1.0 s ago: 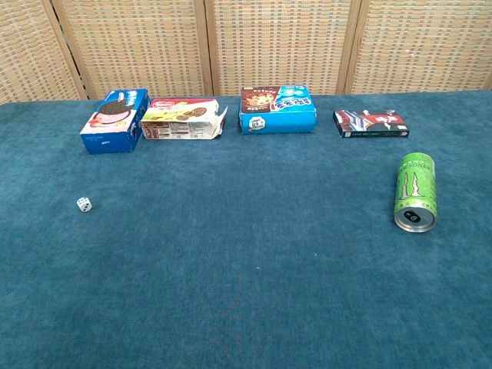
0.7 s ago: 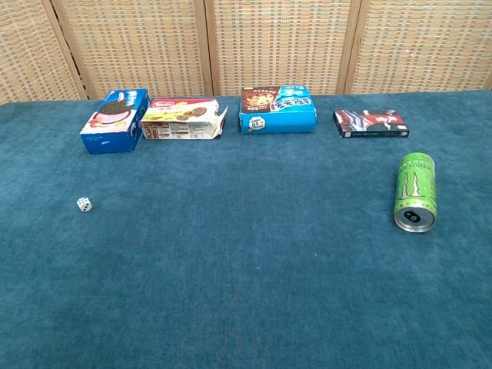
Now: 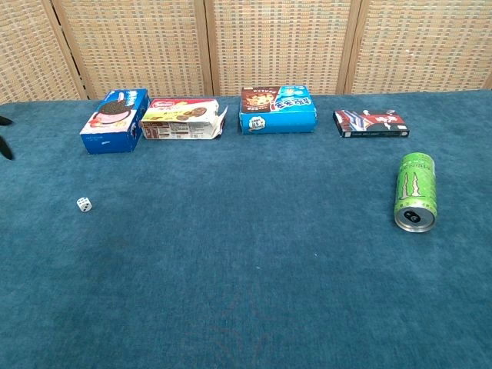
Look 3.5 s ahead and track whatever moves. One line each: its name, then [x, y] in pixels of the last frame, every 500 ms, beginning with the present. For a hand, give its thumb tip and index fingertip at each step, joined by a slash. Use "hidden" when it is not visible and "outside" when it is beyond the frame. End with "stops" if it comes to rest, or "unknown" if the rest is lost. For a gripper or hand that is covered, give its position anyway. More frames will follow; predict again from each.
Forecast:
small white die: [84, 204] [84, 204] [84, 204] [85, 204] [87, 204] [92, 135] [134, 122] [246, 169]
left robot hand: [0, 184]/[12, 158] [54, 204]/[78, 183] [71, 208]/[92, 190] [79, 208]/[92, 197] [83, 207]/[91, 198] [88, 141]/[96, 128] [90, 110]/[109, 68] [72, 109]/[91, 9]

